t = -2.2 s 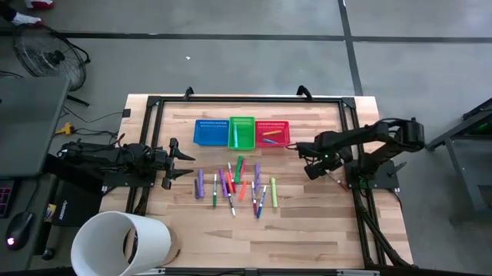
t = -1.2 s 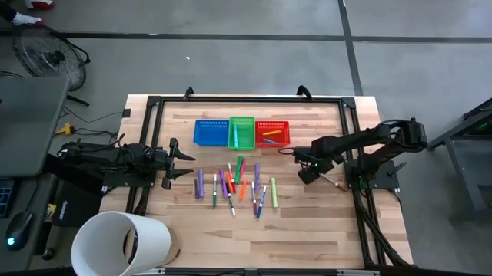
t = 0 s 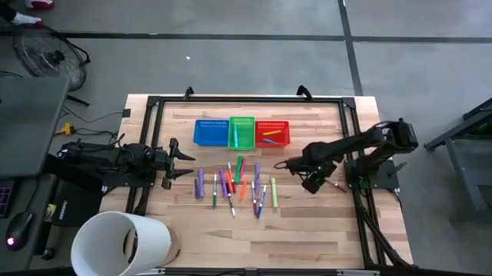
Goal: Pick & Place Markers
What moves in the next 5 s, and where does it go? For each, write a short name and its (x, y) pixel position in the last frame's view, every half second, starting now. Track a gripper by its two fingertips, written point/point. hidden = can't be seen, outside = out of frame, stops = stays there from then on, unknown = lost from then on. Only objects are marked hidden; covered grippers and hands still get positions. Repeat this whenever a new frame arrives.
white marker with brown cap: (333, 182) (333, 182) (333, 182) (332, 183) (328, 188) (325, 193) (325, 193) (325, 195) (321, 195) (311, 189) (307, 179)
robot's right gripper: (325, 179)/(330, 174) (333, 183)/(338, 178) (335, 187)/(339, 182) (329, 189)/(333, 184) (318, 189)/(321, 184) (319, 193)/(322, 188) (319, 198)/(322, 193) (319, 197)/(321, 195) (319, 195)/(320, 194) (307, 186)/(308, 186) (303, 175)/(303, 174)

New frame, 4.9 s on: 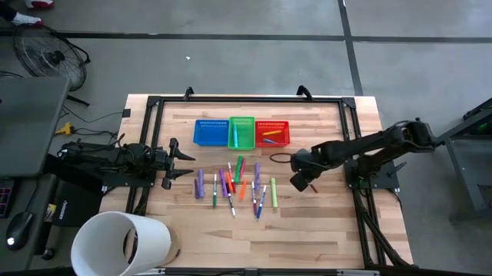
white marker with brown cap: (307, 179) (304, 177) (297, 173) (281, 165) (268, 150) (265, 127) (262, 127) (260, 126) (258, 125) stops
robot's left gripper: (196, 161)/(194, 171) (196, 161)/(194, 171) (195, 156)/(194, 167) (191, 145)/(190, 153) (192, 142)/(191, 148) (208, 133)/(209, 141) (245, 118)/(246, 127) (263, 115)/(263, 124) (262, 115)/(263, 121) stops
robot's right gripper: (304, 177)/(304, 177) (299, 173)/(300, 172) (293, 174)/(293, 173) (276, 168)/(277, 167) (263, 145)/(264, 145) (262, 122)/(263, 122) (260, 125)/(260, 124) stops

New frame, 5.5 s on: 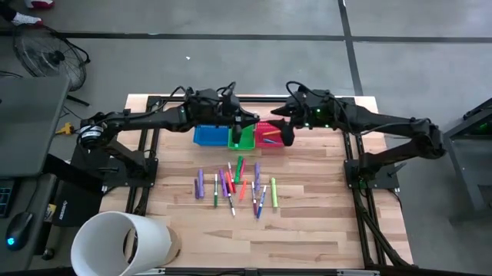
white marker with brown cap: (254, 125) (224, 125) (215, 128) (211, 132) (212, 135) stops
robot's left gripper: (259, 118)/(260, 119) (234, 119)/(235, 120) (214, 124)/(215, 125) (216, 129)/(216, 130) (219, 133)/(219, 134) (218, 130)/(218, 135) (219, 124)/(220, 129) (220, 124)/(221, 129) (213, 135)/(214, 140) (209, 137)/(210, 143) (210, 137)/(210, 143)
robot's right gripper: (266, 121)/(269, 113) (278, 123)/(283, 115) (279, 122)/(283, 114) (279, 122)/(283, 114) (279, 123)/(283, 115) (280, 124)/(284, 116) (283, 124)/(288, 117) (295, 132)/(302, 128) (289, 163)/(296, 161) (275, 183)/(283, 180) (271, 196)/(279, 193)

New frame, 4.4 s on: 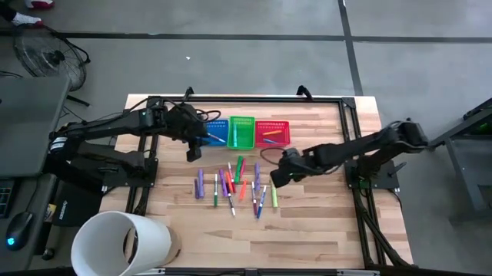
light green highlighter: (274, 192) (274, 192) (277, 192) (280, 191) (280, 186) (272, 170) (260, 146) (248, 131) (245, 133) stops
robot's left gripper: (210, 137)/(210, 142) (210, 137)/(210, 143) (210, 137)/(210, 143) (210, 137)/(210, 143) (210, 137)/(210, 143) (210, 137)/(210, 143) (209, 137)/(210, 143) (207, 136)/(208, 141) (201, 127)/(203, 133) stops
robot's right gripper: (278, 179)/(286, 177) (271, 194)/(280, 191) (276, 199)/(284, 197) (283, 199)/(285, 198) (281, 196)/(283, 195) (277, 178)/(279, 177) (263, 153)/(266, 152) (244, 133)/(246, 132) (240, 134)/(242, 134) (241, 136)/(243, 136) (239, 137)/(246, 136)

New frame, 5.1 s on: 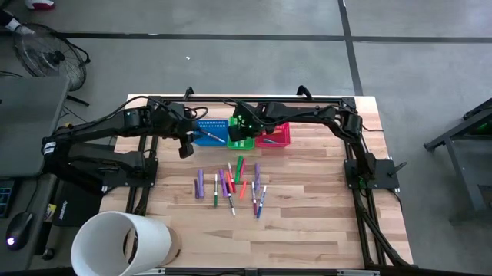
light purple highlighter: (257, 176) (257, 176) (257, 176) (257, 176) (257, 176) (257, 176) (257, 176) (257, 176) (264, 179) (271, 181) (269, 176)
white marker with blue cap: (261, 202) (261, 202) (261, 202) (261, 202) (261, 202) (261, 202) (261, 202) (261, 202) (267, 205) (278, 211) (289, 217)
robot's left gripper: (201, 130)/(202, 135) (201, 130)/(202, 135) (199, 126)/(201, 132) (199, 128)/(201, 133) (198, 134)/(200, 140) (192, 140)/(193, 145) (185, 141)/(186, 147) (184, 146)/(184, 151) stops
robot's right gripper: (239, 138)/(246, 136) (250, 134)/(257, 132) (258, 156)/(265, 152) (265, 171)/(271, 165) (265, 178)/(272, 175) (256, 172)/(263, 171) (253, 174)/(260, 173) (255, 177)/(262, 176) (267, 180)/(273, 178) (273, 177)/(278, 175) (271, 176)/(273, 175)

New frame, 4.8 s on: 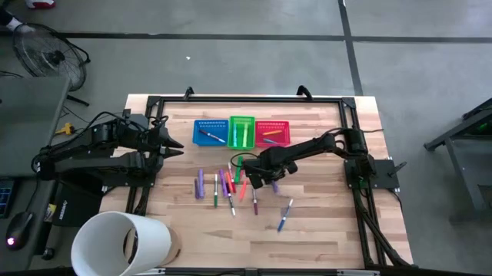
light purple highlighter: (272, 180) (265, 169) (259, 156) (252, 143) (246, 132) stops
white marker with blue cap: (285, 215) (295, 219) (304, 222) (312, 224) (320, 226) (326, 226) (331, 227) (334, 227) (334, 227) (330, 226) (327, 226)
robot's right gripper: (273, 177)/(276, 175) (261, 169)/(263, 169) (243, 155)/(245, 154) (241, 133)/(243, 133) (244, 127)/(246, 127) (240, 131)/(242, 131) (241, 131)/(244, 131) (239, 130)/(242, 130) stops

